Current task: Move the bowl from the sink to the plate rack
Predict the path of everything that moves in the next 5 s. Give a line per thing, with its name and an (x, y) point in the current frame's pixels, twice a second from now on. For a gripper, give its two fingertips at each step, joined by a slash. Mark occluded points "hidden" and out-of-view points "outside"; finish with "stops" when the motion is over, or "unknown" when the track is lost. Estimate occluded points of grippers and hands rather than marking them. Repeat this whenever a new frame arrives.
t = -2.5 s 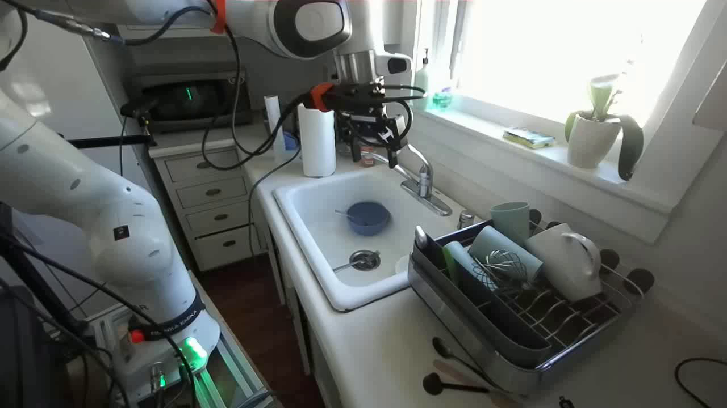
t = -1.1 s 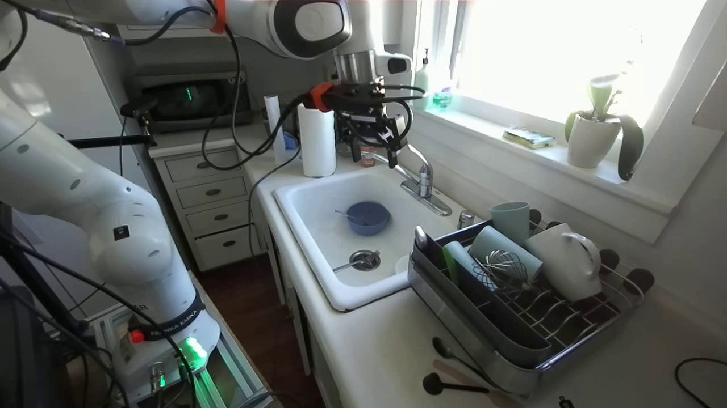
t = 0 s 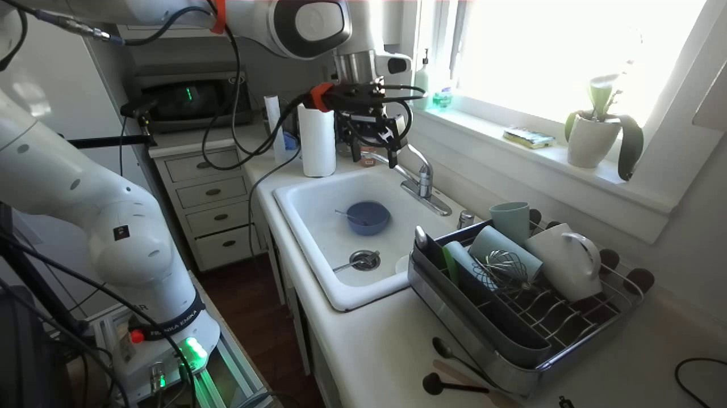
gripper: (393, 167)/(360, 162) (393, 167)/(360, 162) (393, 167)/(360, 162) (393, 167)/(360, 162) (393, 167)/(360, 162) (380, 166)/(349, 160) (360, 181)/(342, 171) (376, 201)/(362, 187) (379, 205)/(365, 191) (369, 215)/(357, 200) (372, 229)/(363, 212)

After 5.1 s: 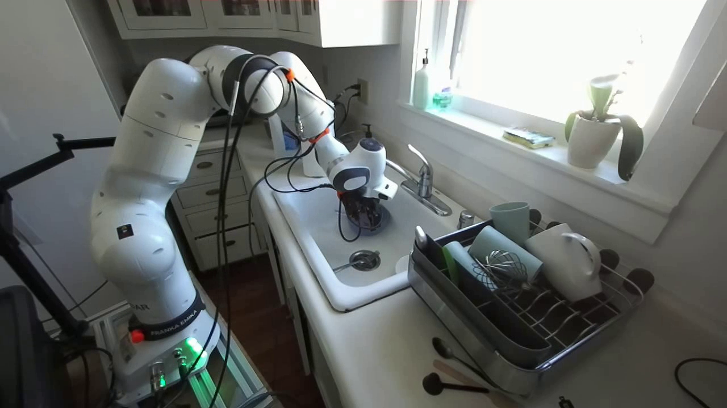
blue bowl: (368, 218) (368, 218) (368, 218) (368, 219) (370, 212) (367, 211) (385, 193) (430, 173) (483, 174) (512, 194) (524, 202)
metal fork: (353, 216) (353, 216) (353, 216) hidden hidden (356, 216) (372, 199) (409, 176) (454, 175) (480, 193) (491, 200)
gripper: (373, 230)/(364, 213) (375, 233)/(369, 220) (374, 230)/(372, 225) (374, 231)/(374, 230) (381, 221)/(381, 220) (380, 231)/(379, 230) (397, 205)/(397, 204) (424, 171)/(423, 170) (484, 198)/(484, 197) (503, 215)/(503, 213) (505, 224)/(506, 223)

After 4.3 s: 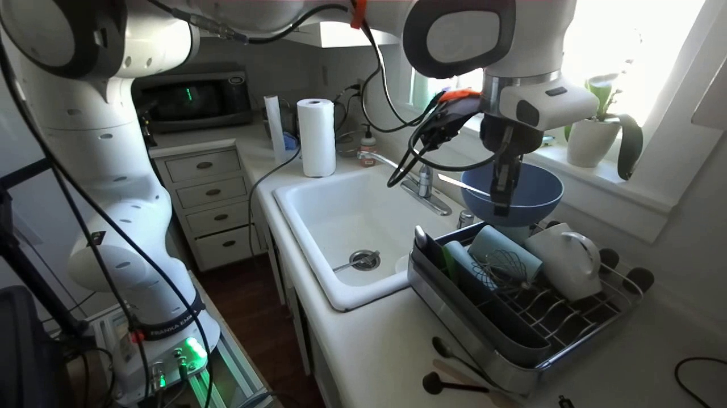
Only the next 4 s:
blue bowl: (512, 194) (512, 194) (539, 214) (572, 238) (590, 263) (596, 287) (594, 296) (589, 297) (585, 299)
metal fork: (479, 193) (480, 193) (505, 209) (534, 228) (550, 247) (554, 268) (552, 277) (549, 280) (546, 283)
light blue cup: (504, 256) (504, 256) (504, 256) (502, 256) (492, 262) stops
gripper: (502, 216)/(502, 214) (503, 215)/(503, 214) (519, 233)/(520, 232) (547, 253)/(548, 251) (556, 272)/(558, 271) (560, 297)/(562, 296) (564, 305)/(573, 301) (565, 294)/(587, 278) (540, 235)/(548, 209)

